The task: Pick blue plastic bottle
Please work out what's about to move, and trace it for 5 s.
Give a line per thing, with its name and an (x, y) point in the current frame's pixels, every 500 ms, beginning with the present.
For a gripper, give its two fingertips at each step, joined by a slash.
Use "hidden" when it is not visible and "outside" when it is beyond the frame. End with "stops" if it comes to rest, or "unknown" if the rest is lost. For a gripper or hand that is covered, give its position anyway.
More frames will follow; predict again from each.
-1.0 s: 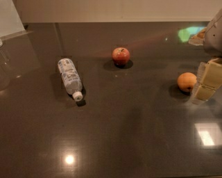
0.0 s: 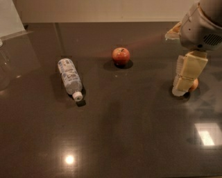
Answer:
robot gripper: (166, 37)/(178, 94) (143, 31)/(159, 85) (120, 28)/(143, 78) (100, 29)/(131, 74) (80, 30)/(122, 71) (63, 41)/(115, 73) (49, 59)/(109, 77) (44, 71)/(102, 79) (43, 77)/(96, 79) (47, 80)/(93, 79) (57, 82)/(84, 81)

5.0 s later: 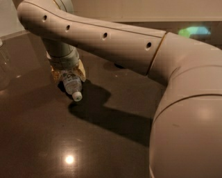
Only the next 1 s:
blue plastic bottle: (70, 79) (71, 71) (72, 64)
robot gripper: (57, 82)/(84, 81) (58, 74)/(84, 74) (59, 66)/(84, 68)

